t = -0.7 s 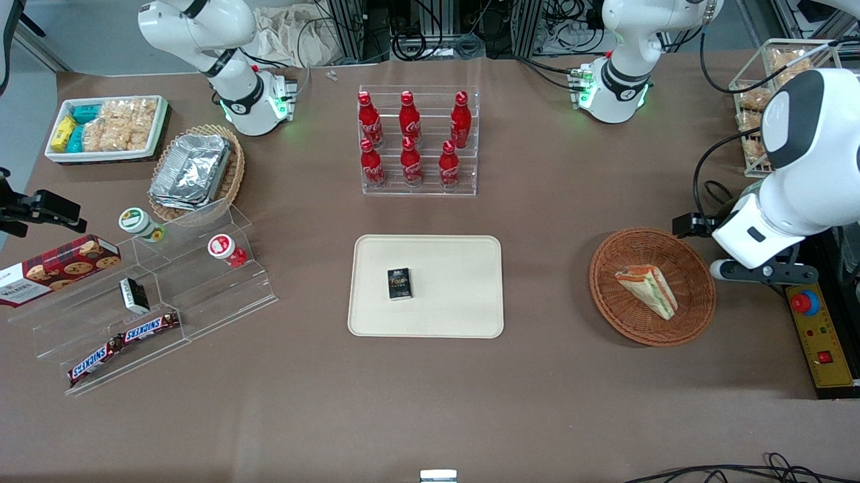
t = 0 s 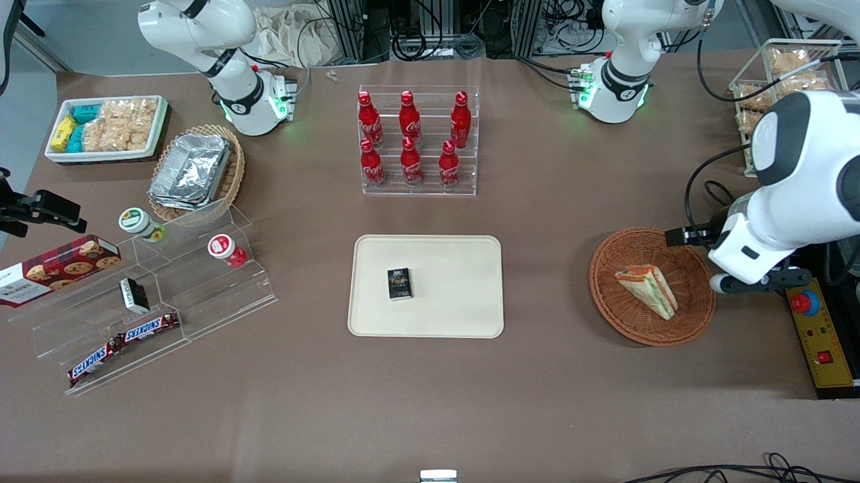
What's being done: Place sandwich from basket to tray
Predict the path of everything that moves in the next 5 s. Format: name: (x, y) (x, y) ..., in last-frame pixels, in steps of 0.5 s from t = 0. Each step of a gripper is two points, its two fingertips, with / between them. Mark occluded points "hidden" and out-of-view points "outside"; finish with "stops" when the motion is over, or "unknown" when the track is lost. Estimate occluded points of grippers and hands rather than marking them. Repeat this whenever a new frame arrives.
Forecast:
gripper: (674, 247)/(722, 241) (668, 281)/(702, 255) (664, 308)/(682, 274) (659, 306)/(675, 272) (655, 296)/(670, 263) (648, 296)/(662, 263) (647, 294)/(655, 272) (648, 293)/(652, 282) (646, 283)/(652, 275) (552, 260)/(560, 258) (481, 270)/(488, 269)

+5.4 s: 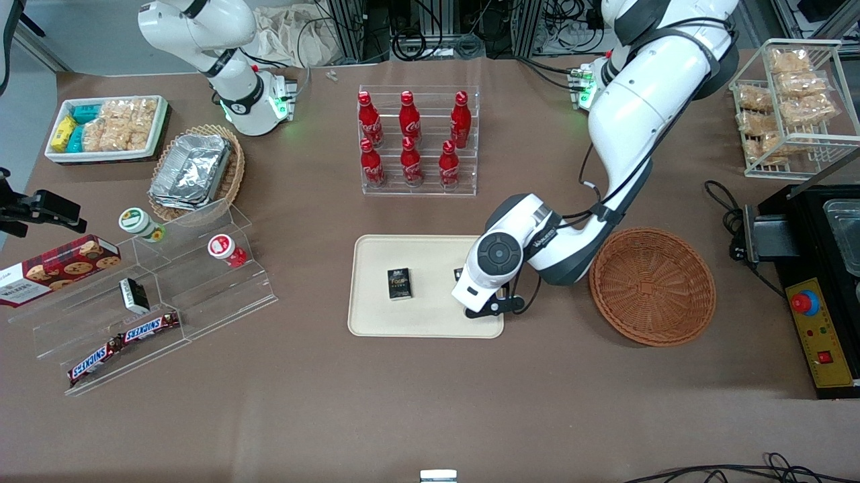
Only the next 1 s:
gripper: (479, 280)/(485, 278) (474, 284)/(499, 278) (515, 273)/(557, 267)

